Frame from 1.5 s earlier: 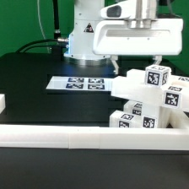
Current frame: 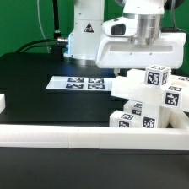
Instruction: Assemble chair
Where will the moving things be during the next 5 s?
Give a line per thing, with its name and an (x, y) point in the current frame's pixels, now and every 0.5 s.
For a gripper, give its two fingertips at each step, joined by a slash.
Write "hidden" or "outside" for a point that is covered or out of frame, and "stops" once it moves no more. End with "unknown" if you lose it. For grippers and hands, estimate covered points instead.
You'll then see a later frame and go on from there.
white cube nut with tags: hidden hidden hidden hidden hidden (147, 54) (156, 45) (163, 50) (168, 57) (169, 60) (170, 61)
gripper: (124, 85)/(150, 85) (125, 93)/(150, 93) (129, 95)/(144, 95) (131, 95)/(141, 95) (134, 69)/(145, 69) (138, 57)/(150, 57) (153, 47)/(167, 46) (159, 52)/(172, 51) (158, 60)/(172, 59) (160, 62)/(173, 61) (158, 65)/(171, 64)

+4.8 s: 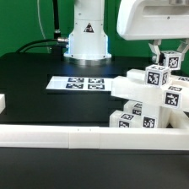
white cube nut with tags: (170, 61) (169, 62) (167, 64) (166, 65) (165, 65) (165, 65) (165, 65) stops
gripper: (160, 64)/(173, 63) (157, 67)/(170, 66) (157, 67)/(170, 66) (157, 67)/(170, 66) (157, 66)/(172, 67) (159, 66)/(173, 69) (154, 65)/(181, 69) (149, 66)/(184, 69) (149, 68)/(180, 67) (153, 69)/(176, 67) (158, 69)/(171, 68)

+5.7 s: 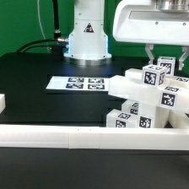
gripper: (159, 68)/(174, 69) (160, 68)/(174, 70) (165, 68)/(176, 71) (168, 68)/(177, 71) (158, 67)/(186, 72) (151, 68)/(186, 70) (150, 69)/(184, 68) (158, 69)/(176, 69) (160, 68)/(175, 69) (160, 68)/(175, 70) (164, 68)/(175, 70)

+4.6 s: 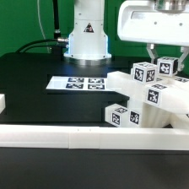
white chair assembly: (152, 97) (152, 97) (153, 97) (152, 96) (151, 96) (151, 96) (151, 96) (151, 96) (151, 96) (152, 96) (155, 94)
gripper: (160, 68)/(175, 70) (165, 68)/(175, 70) (169, 68)/(176, 71) (166, 67)/(178, 72) (160, 67)/(185, 72) (150, 69)/(185, 70) (150, 69)/(184, 69) (159, 70)/(174, 70) (159, 69)/(174, 70) (162, 69)/(176, 70) (164, 69)/(175, 71)

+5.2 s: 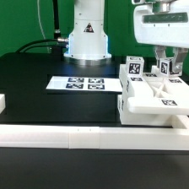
gripper: (166, 69)/(174, 71) (162, 68)/(181, 73) (156, 70)/(186, 72) (154, 69)/outside (160, 70)/(181, 70) (163, 70)/(178, 70) (164, 69)/(179, 70) (165, 69)/(178, 71) (168, 69)/(173, 71) (166, 69)/(178, 72) (157, 69)/(185, 72)

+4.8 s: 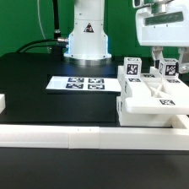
gripper: (161, 69)/(182, 72) (155, 70)/outside (155, 71)/outside (157, 73)/(185, 72) (164, 73)/(178, 72) (163, 72)/(177, 73) (162, 72)/(175, 73) (166, 71)/(174, 72) (164, 71)/(175, 74) (157, 71)/(183, 73) (155, 71)/outside

